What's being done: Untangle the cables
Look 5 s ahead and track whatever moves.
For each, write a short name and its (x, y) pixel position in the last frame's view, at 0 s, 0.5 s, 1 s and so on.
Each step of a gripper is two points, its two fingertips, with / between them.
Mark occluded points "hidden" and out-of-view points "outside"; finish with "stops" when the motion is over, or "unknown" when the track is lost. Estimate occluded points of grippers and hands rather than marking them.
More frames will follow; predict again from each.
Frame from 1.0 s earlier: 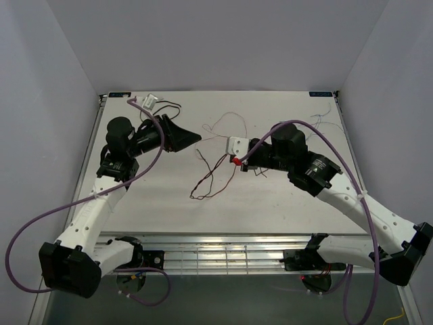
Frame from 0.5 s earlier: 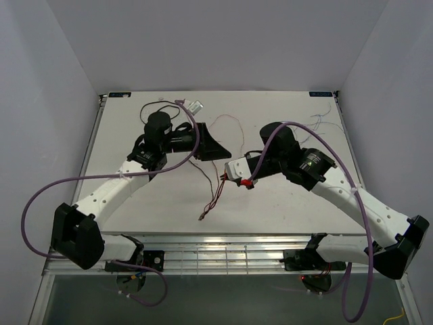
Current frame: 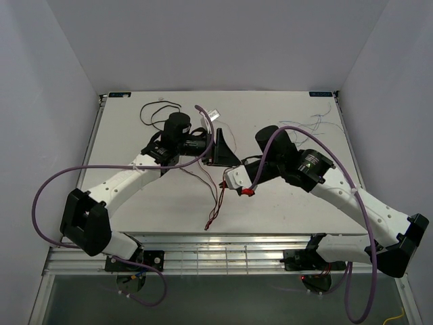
red cable: (219, 194) (219, 194) (220, 192) (219, 186) (210, 178) (202, 174) (201, 172) (203, 167) (214, 157) (225, 143) (207, 106)
thin black cable: (217, 191) (219, 191) (222, 190) (222, 186) (221, 181) (217, 181) (217, 178) (214, 175) (220, 169) (230, 165) (251, 126)
thin pink wire: (213, 142) (212, 144) (212, 145) (211, 146) (210, 148) stops
robot's left gripper: (233, 165)/(241, 164) (236, 174)/(243, 173) (238, 176)/(238, 176) (227, 174)/(232, 176) (222, 161)/(229, 168) (228, 160)/(232, 172) (238, 156)/(242, 172) (235, 134)/(243, 151) (237, 134)/(240, 138) (208, 110)/(208, 110) (145, 73)/(145, 73)
robot's right gripper: (218, 186)/(218, 186) (218, 184)/(218, 184) (220, 182)/(220, 182) (221, 174)/(221, 174) (211, 163)/(211, 163) (209, 162)/(209, 162) (204, 164)/(204, 164) (202, 155)/(202, 155) (207, 160)/(207, 160) (250, 125)/(250, 125) (334, 94)/(334, 94)

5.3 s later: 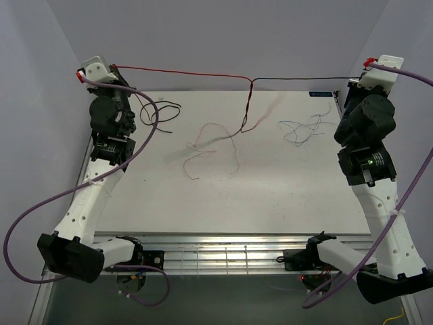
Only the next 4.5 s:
red cable: (194, 81) (188, 75) (137, 120) (97, 100) (126, 124) (138, 150) (150, 174) stops
thin black cable: (263, 99) (285, 77) (340, 110) (332, 101) (286, 120) (285, 135) (283, 152) (279, 166) (284, 174) (284, 172)
robot's left gripper: (111, 65)/(111, 65) (73, 58)/(73, 58) (50, 65)/(50, 65) (69, 55)/(69, 55) (85, 66)/(85, 66) (106, 142)/(106, 142) (114, 187)/(120, 173) (110, 191)/(121, 173) (99, 179)/(111, 159) (96, 170)/(109, 149)
robot's right gripper: (374, 82)/(374, 82) (404, 70)/(404, 70) (421, 72)/(421, 72) (379, 57)/(379, 57) (346, 64)/(346, 64) (335, 79)/(335, 79) (303, 131)/(303, 131) (293, 171)/(295, 172) (294, 160)/(313, 165) (290, 152)/(309, 149)

